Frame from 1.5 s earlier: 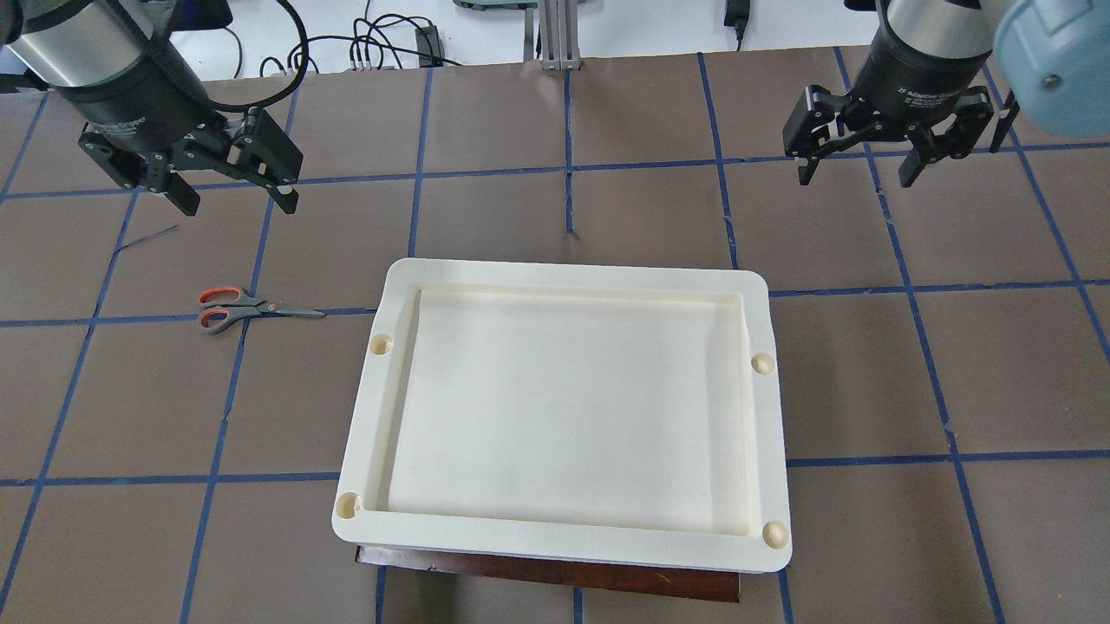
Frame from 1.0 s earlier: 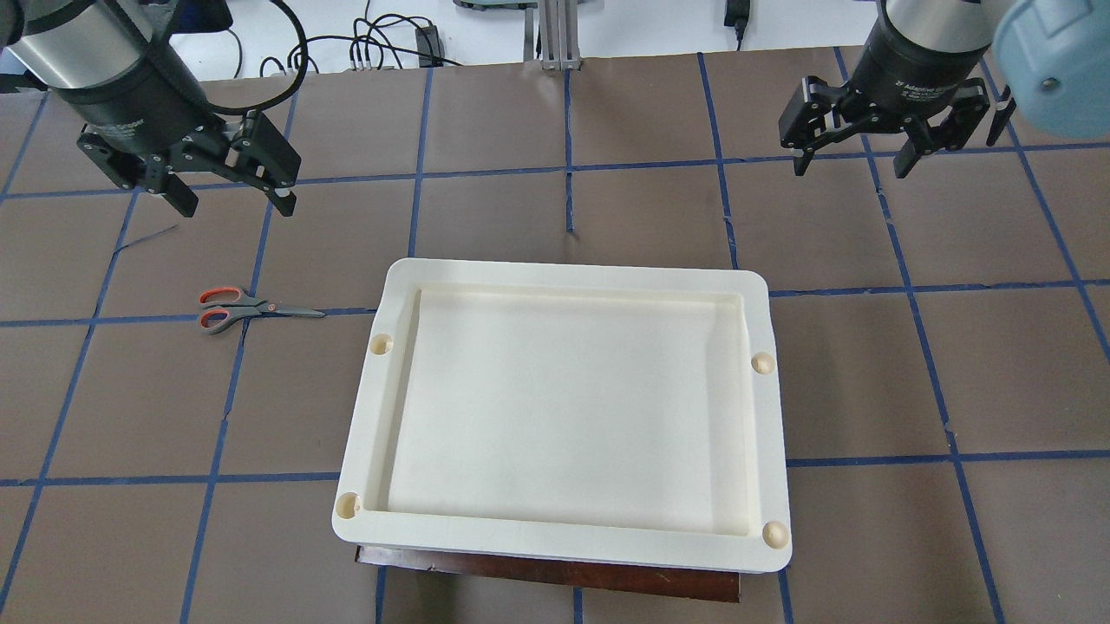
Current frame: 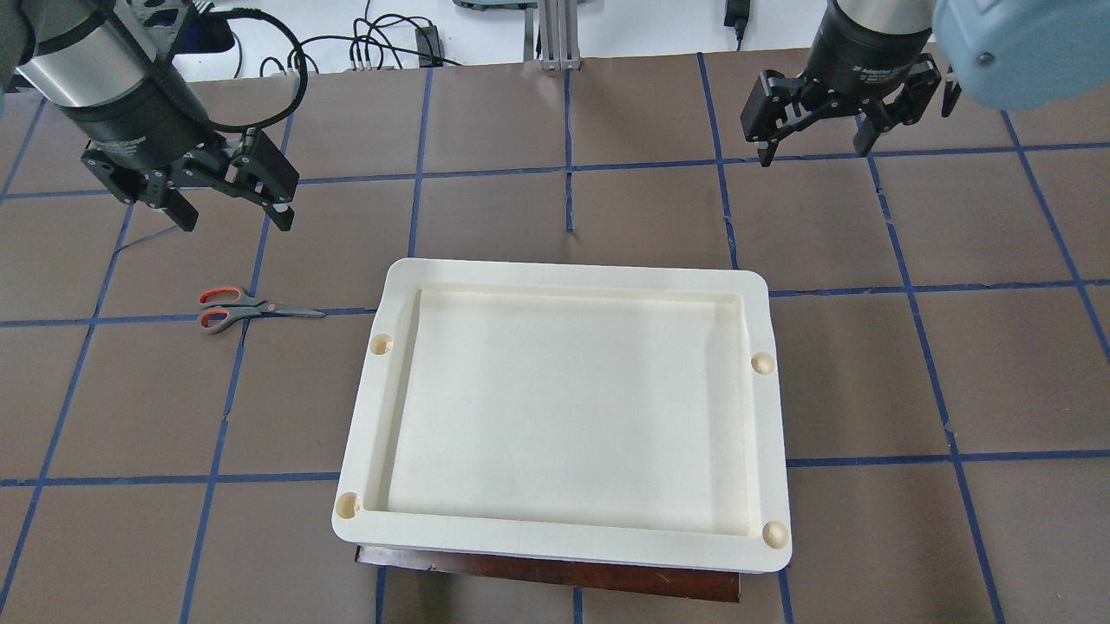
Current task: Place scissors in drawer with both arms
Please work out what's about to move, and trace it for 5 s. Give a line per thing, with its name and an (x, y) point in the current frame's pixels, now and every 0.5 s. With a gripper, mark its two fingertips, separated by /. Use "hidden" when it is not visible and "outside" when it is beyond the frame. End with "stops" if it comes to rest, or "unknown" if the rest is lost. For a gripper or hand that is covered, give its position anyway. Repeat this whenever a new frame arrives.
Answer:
robot's left gripper: (198, 224)/(286, 224) (195, 221)/(284, 220) (194, 223)/(282, 224) (178, 230)/(253, 242) (167, 244)/(211, 277) (173, 253)/(182, 301) (213, 280)/(210, 332) (233, 290)/(226, 342) (252, 279)/(245, 331) stops
robot's right gripper: (755, 160)/(842, 148) (685, 152)/(760, 124) (636, 150)/(702, 123) (583, 181)/(640, 160) (572, 258)/(622, 236) (583, 280)/(615, 248) (608, 299)/(630, 260) (604, 305)/(626, 265) (595, 313)/(614, 272) stops

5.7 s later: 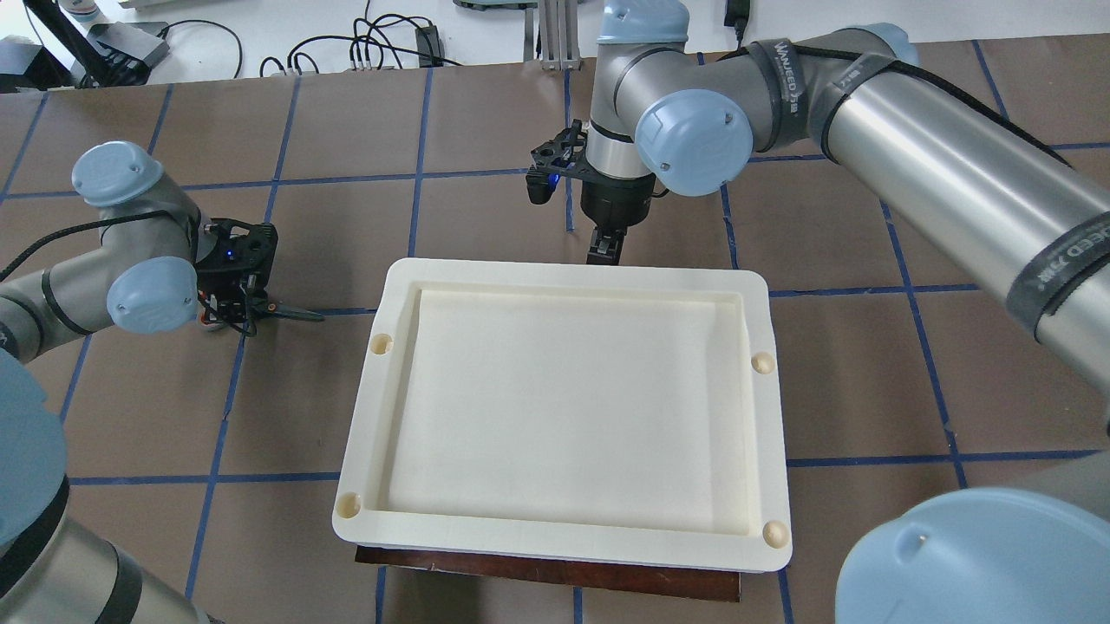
orange-handled scissors: (257, 309) (252, 302) (246, 291) (245, 289) (242, 288) (241, 286) (241, 282) (247, 277) (259, 270) (268, 255) (283, 236)
wooden drawer with white handle: hidden hidden hidden hidden hidden (567, 376) (569, 367) (569, 357) (570, 347) (571, 337) (573, 329)
robot's left gripper: (260, 297)/(256, 316) (256, 292)/(252, 310) (246, 280)/(242, 298) (247, 282)/(243, 300) (247, 284)/(244, 302) (239, 278)/(236, 297) (239, 274)/(237, 293) (252, 265)/(251, 284) (262, 259)/(261, 279) (267, 245)/(266, 265) (288, 221)/(288, 242)
robot's right gripper: (593, 309)/(607, 265) (593, 303)/(607, 258) (591, 292)/(605, 247) (591, 285)/(606, 241) (593, 282)/(608, 239) (592, 272)/(607, 229) (593, 258)/(608, 217) (593, 248)/(609, 207) (593, 236)/(610, 196) (596, 228)/(613, 189) (596, 222)/(613, 183)

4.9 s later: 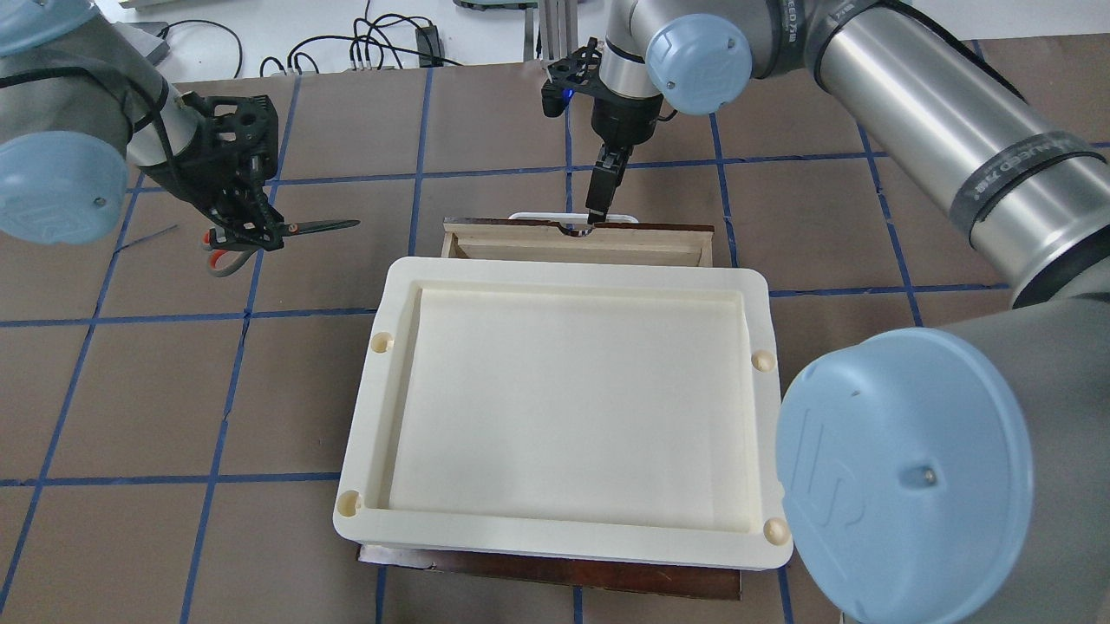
orange-handled scissors: (276, 237) (314, 231) (360, 229) (387, 228) (420, 222) (447, 223) (463, 220) (485, 219) (522, 230) (544, 248) (552, 269)
wooden drawer with white handle: (572, 331) (574, 321) (574, 313) (574, 309) stops
robot's left gripper: (281, 224)/(281, 245) (317, 217)/(316, 239) (361, 219)/(363, 242) (396, 219)/(400, 241) (425, 217)/(430, 239) (447, 218)/(452, 240) (461, 213)/(465, 235) (481, 211)/(486, 233) (517, 219)/(521, 241) (547, 243)/(550, 265) (548, 238)/(554, 278)
robot's right gripper: (596, 223)/(613, 184) (597, 215)/(615, 177) (599, 209)/(617, 171) (598, 203)/(617, 166) (597, 197)/(616, 161) (599, 193)/(619, 156) (606, 180)/(627, 142) (673, 134)/(703, 94) (748, 141)/(801, 110) (798, 156)/(876, 134) (815, 158)/(908, 147)

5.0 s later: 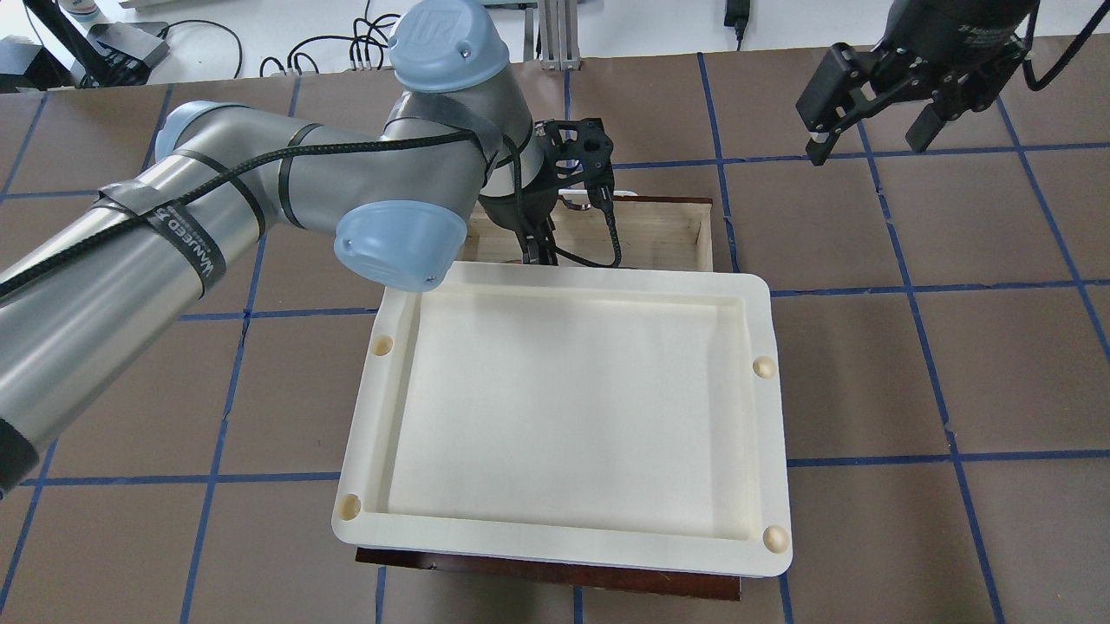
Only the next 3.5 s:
robot's left gripper: (546, 236)/(553, 278) (453, 209)/(472, 271) (286, 204)/(333, 252) (208, 219)/(296, 229) (186, 231)/(283, 226) (194, 231)/(291, 224) stops
robot's right gripper: (815, 158)/(908, 148) (828, 159)/(926, 152) (825, 158)/(928, 159) (822, 164)/(924, 169) stops

